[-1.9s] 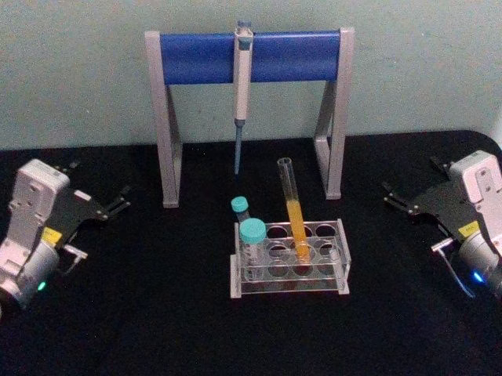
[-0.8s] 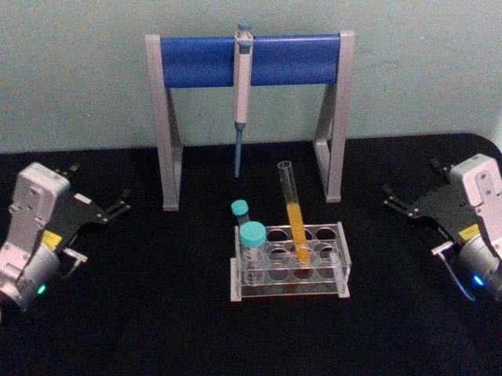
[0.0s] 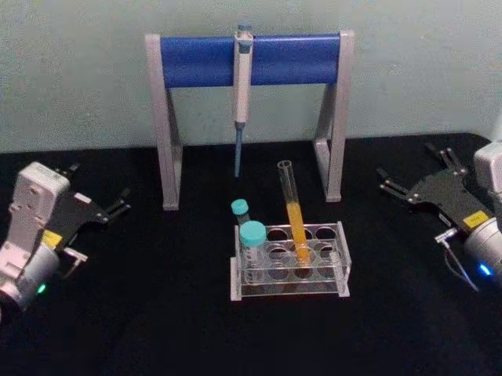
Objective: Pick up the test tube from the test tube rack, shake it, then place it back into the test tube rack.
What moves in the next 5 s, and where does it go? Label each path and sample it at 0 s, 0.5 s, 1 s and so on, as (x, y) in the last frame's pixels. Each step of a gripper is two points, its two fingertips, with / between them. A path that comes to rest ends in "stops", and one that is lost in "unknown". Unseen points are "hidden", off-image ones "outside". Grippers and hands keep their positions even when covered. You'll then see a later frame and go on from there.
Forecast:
glass test tube with orange liquid: (294, 213) (294, 213) (294, 213) (294, 213) (294, 213) (294, 213) (294, 213) (295, 213) (295, 210) (296, 198) (317, 138)
robot's right gripper: (383, 175)/(428, 150) (343, 185)/(382, 151) (295, 210)/(327, 172) (280, 208)/(311, 175) (275, 207)/(306, 177) (275, 207)/(306, 176) (280, 201)/(300, 181) (288, 195)/(295, 188) (288, 195)/(295, 188) (291, 175)/(298, 168) (319, 118)/(327, 111)

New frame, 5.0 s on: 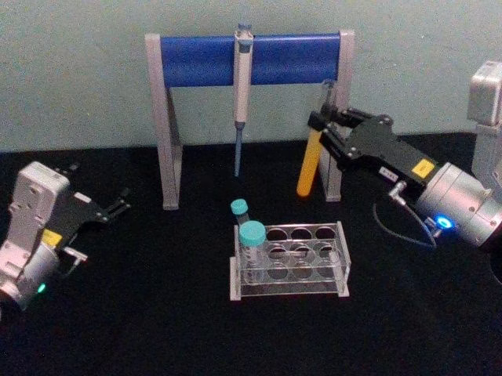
glass test tube with orange liquid: (317, 138) (323, 131) (316, 152) (313, 157) (313, 151) (314, 146) (328, 166) (359, 169) (349, 138) (346, 132) (347, 133)
robot's right gripper: (319, 118)/(327, 111) (322, 117)/(331, 110) (308, 132)/(315, 124) (335, 164)/(340, 154) (348, 130)/(356, 121) (319, 117)/(327, 109) (326, 149)/(330, 140) (360, 160)/(365, 150) (349, 115)/(358, 107) (316, 132)/(323, 124) (347, 157)/(352, 148)

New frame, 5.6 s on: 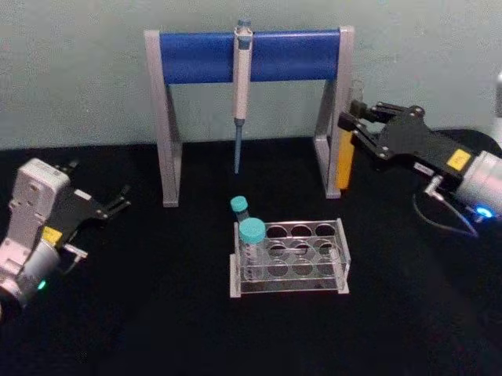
glass test tube with orange liquid: (349, 134) (321, 144) (342, 159) (336, 158) (317, 168) (307, 184) (303, 197) (301, 208) (299, 214) stops
robot's right gripper: (345, 123)/(353, 114) (313, 127)/(320, 118) (339, 157)/(345, 147) (334, 144)/(341, 135) (312, 156)/(318, 147) (302, 172)/(308, 164) (299, 182)/(306, 174) (295, 193)/(302, 184) (294, 200)/(300, 191) stops

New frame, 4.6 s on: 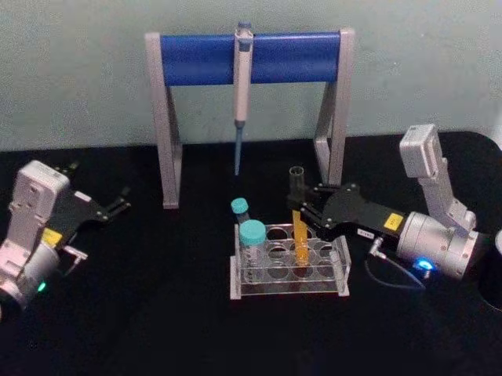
robot's right gripper: (294, 203)/(300, 195) (294, 203)/(300, 195) (290, 206)/(301, 191) (283, 215)/(308, 183) (283, 213)/(310, 178) (336, 141)/(376, 118) (363, 186)/(407, 169) (364, 192)/(408, 174) stops

